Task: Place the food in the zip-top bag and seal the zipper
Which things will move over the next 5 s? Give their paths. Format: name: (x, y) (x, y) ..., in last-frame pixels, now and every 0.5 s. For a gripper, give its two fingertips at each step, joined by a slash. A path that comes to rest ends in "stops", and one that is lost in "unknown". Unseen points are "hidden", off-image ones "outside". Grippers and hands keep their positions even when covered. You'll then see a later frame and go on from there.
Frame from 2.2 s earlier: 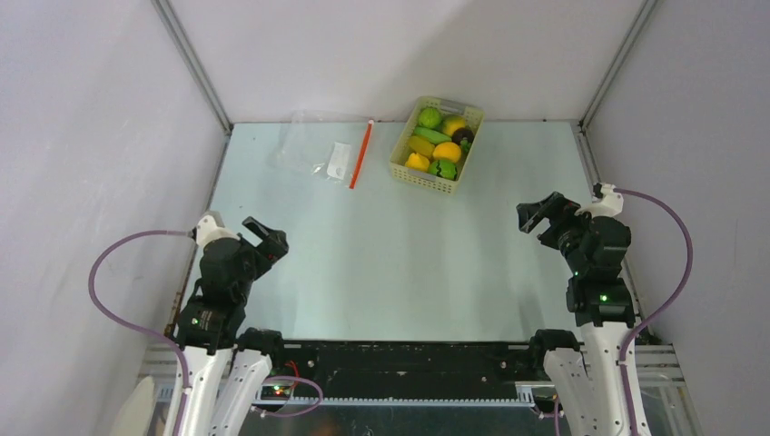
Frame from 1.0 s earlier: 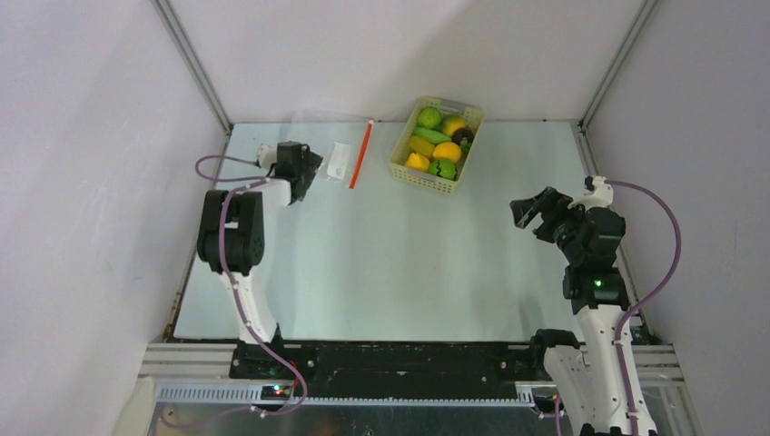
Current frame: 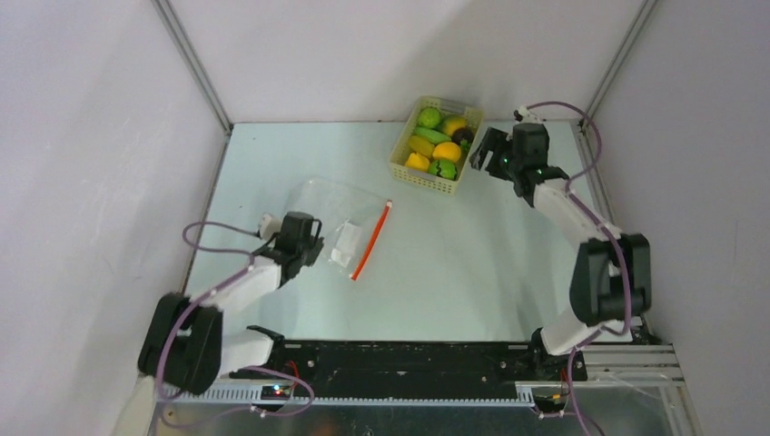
clear zip-top bag with red zipper: (337, 225) (333, 233) (333, 236) (333, 236) (333, 236) (333, 236) (334, 236) (336, 236) (338, 236) (340, 241) (344, 254)
pale yellow plastic basket: (437, 145) (436, 145) (434, 146) (441, 186) (456, 217) stops
yellow toy pear: (417, 163) (417, 163) (417, 164) (421, 208) (434, 243) stops
green striped toy watermelon: (443, 170) (443, 170) (444, 171) (450, 214) (464, 250) (466, 253) (466, 253) (466, 253) (466, 253) (466, 253) hidden
orange-yellow toy lemon: (448, 152) (448, 152) (448, 153) (451, 192) (465, 225) (467, 229) (467, 229) (467, 229) (467, 229) (467, 229) hidden
oblong dark yellow toy fruit: (421, 146) (421, 146) (420, 147) (423, 187) (436, 218) stops
green toy cucumber: (433, 136) (433, 137) (432, 137) (435, 175) (449, 204) stops
round green toy fruit: (430, 118) (429, 119) (428, 119) (432, 154) (445, 183) stops
orange-green toy mango: (454, 125) (453, 126) (452, 126) (456, 162) (471, 191) stops
dark purple toy fruit: (463, 137) (462, 137) (461, 137) (468, 174) (483, 208) stops
left gripper: (318, 235)/(322, 242) (307, 230)/(325, 247) (294, 217)/(328, 245) (312, 216)/(339, 252) (349, 210)/(362, 249) (406, 202)/(398, 244) (399, 195)/(390, 238) (394, 211)/(385, 240) (381, 232)/(379, 238) (372, 236)/(371, 242) (377, 250)/(376, 254)
right gripper: (473, 164)/(492, 173) (467, 154)/(479, 162) (462, 151)/(468, 159) (474, 195)/(479, 201) (494, 236)/(503, 244) (502, 236)/(522, 249) (505, 239)/(525, 252) (506, 239)/(526, 252) (494, 239)/(513, 253) (458, 243)/(475, 260) (403, 254)/(419, 269)

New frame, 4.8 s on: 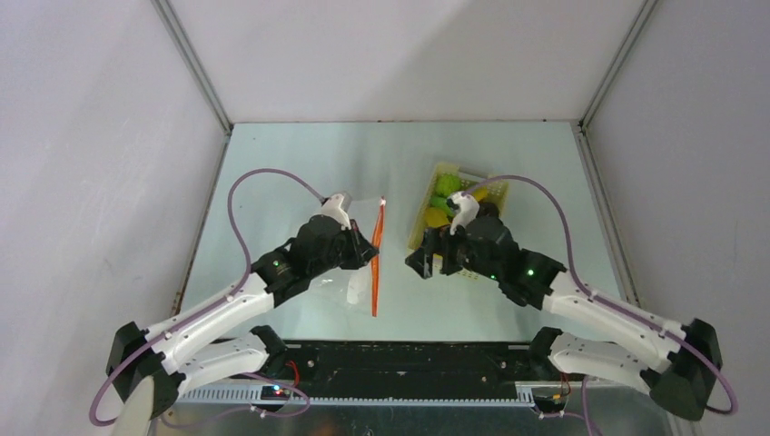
clear zip-top bag with red zipper: (344, 253) (345, 255) (345, 256) (346, 256) (351, 255) (355, 253) (353, 261) (346, 249) (330, 239) (308, 229) (286, 220)
left gripper: (377, 249)/(375, 254) (379, 251)/(378, 254) (379, 251)/(378, 254) (380, 251)/(379, 254) (361, 248)/(360, 253) (338, 246)/(336, 251) (324, 248)/(322, 254) (338, 239)/(337, 246) (335, 231)/(333, 238) (320, 223)/(318, 229) (304, 216)/(302, 221)
right gripper: (409, 263)/(427, 277) (390, 234)/(400, 250) (385, 233)/(393, 248) (385, 235)/(391, 247) (387, 239)/(393, 250) (390, 244)/(395, 253) (389, 247)/(395, 255) (380, 239)/(391, 254) (387, 240)/(402, 254) (404, 245)/(422, 255) (422, 251)/(443, 256)

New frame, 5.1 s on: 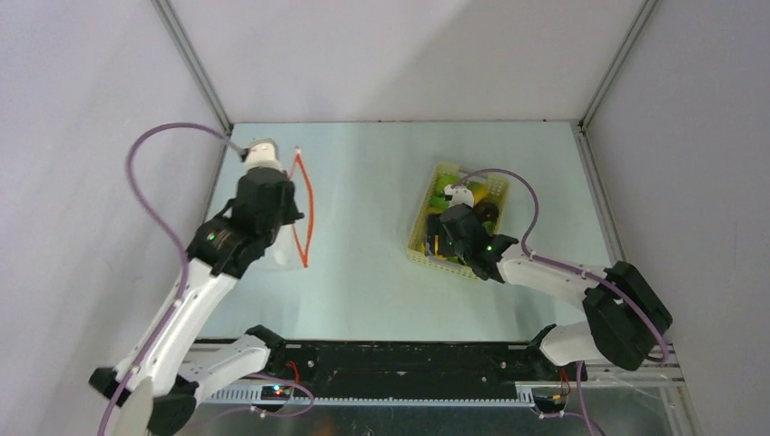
clear zip-top bag with red zipper: (279, 217) (308, 229) (315, 231) (318, 233) (323, 234) (327, 235) (334, 237) stops
yellow toy pear: (436, 246) (435, 246) (437, 239) (434, 229) (398, 218) (360, 220) (364, 225) (340, 237) (324, 244) stops
left gripper: (300, 213)/(297, 218) (325, 218)/(323, 223) (332, 219)/(330, 224) (337, 218)/(335, 224) (341, 218)/(339, 224) stops
right gripper: (427, 253)/(449, 257) (429, 243)/(445, 252) (437, 232)/(447, 245) (437, 219)/(445, 237) (403, 206)/(415, 229) (365, 207)/(379, 228) (367, 212)/(380, 234) (356, 220)/(370, 241) (393, 229)/(410, 242) (443, 238)/(466, 242) (446, 249)/(473, 254)

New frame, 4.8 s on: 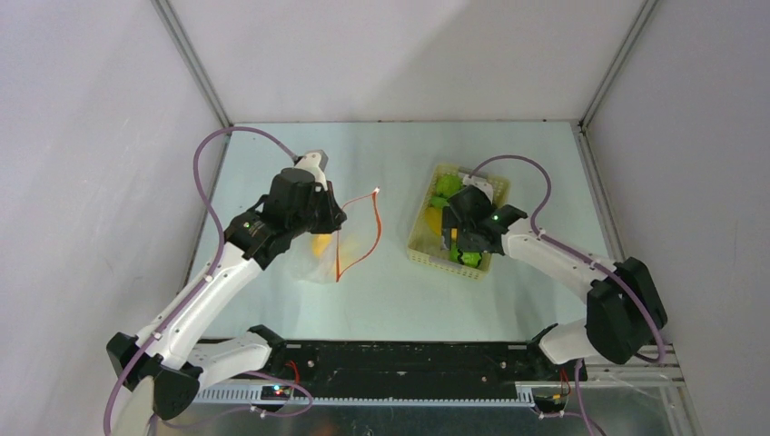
clear zip-top bag with red zipper: (333, 241) (334, 241) (335, 241) (338, 245) (344, 248) (349, 249) (344, 247) stops
yellow toy pear: (322, 243) (322, 243) (323, 243) (325, 246) (329, 248) (333, 249) stops
green striped toy watermelon: (466, 253) (463, 253) (467, 241) (426, 219) (366, 249) (363, 262) (320, 261) stops
left gripper: (344, 216)/(342, 222) (346, 217)/(344, 222) (347, 217)/(344, 222) (354, 222)/(352, 227) (360, 225)/(357, 230) (360, 223)/(357, 228) (357, 222)/(355, 226) (355, 220)/(353, 225) (352, 220)/(349, 225) stops
right gripper: (445, 247)/(472, 253) (446, 253)/(478, 257) (452, 240)/(477, 246) (416, 222)/(437, 243) (358, 252)/(384, 265) (357, 248)/(379, 263) (374, 236)/(395, 257) (439, 237)/(462, 234) (451, 245)/(469, 235) stops

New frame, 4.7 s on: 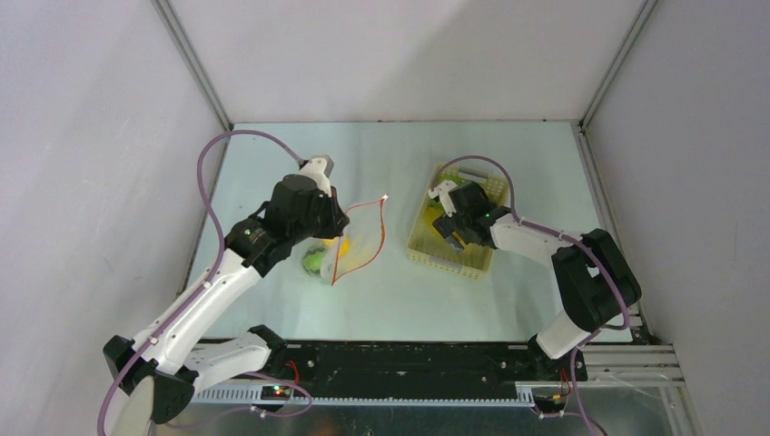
orange-yellow toy lemon: (462, 232) (456, 217) (425, 216) (363, 243) (348, 257) stops
right gripper: (457, 249)/(469, 238) (451, 243)/(465, 234) (420, 244)/(440, 245) (359, 258)/(387, 277) (353, 263)/(378, 282) (403, 236)/(427, 244) (428, 226)/(450, 230) (425, 226)/(444, 231) (422, 227)/(440, 234) (427, 228)/(442, 236) (436, 226)/(449, 233)

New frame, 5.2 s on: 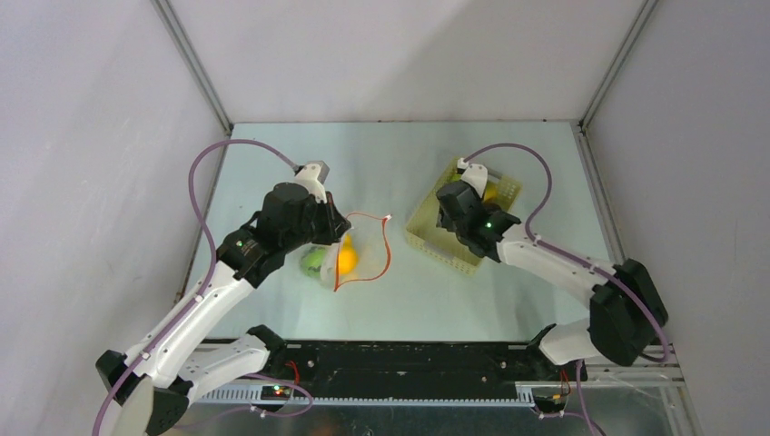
oblong dark yellow toy fruit: hidden (399, 226) (376, 255) (361, 253) (356, 261) stops
green toy cucumber: hidden (458, 207) (458, 207) (458, 207) hidden hidden (460, 210) (460, 210) (460, 210) (458, 210) (438, 229)
right gripper: (439, 224)/(452, 231) (399, 249)/(423, 265) (382, 278)/(414, 286) (364, 265)/(391, 273) (365, 258)/(390, 268) (431, 231)/(456, 228) (446, 225)/(469, 219) (447, 220)/(469, 213) (450, 216)/(469, 209) (452, 215)/(467, 215) (432, 239)/(452, 247)

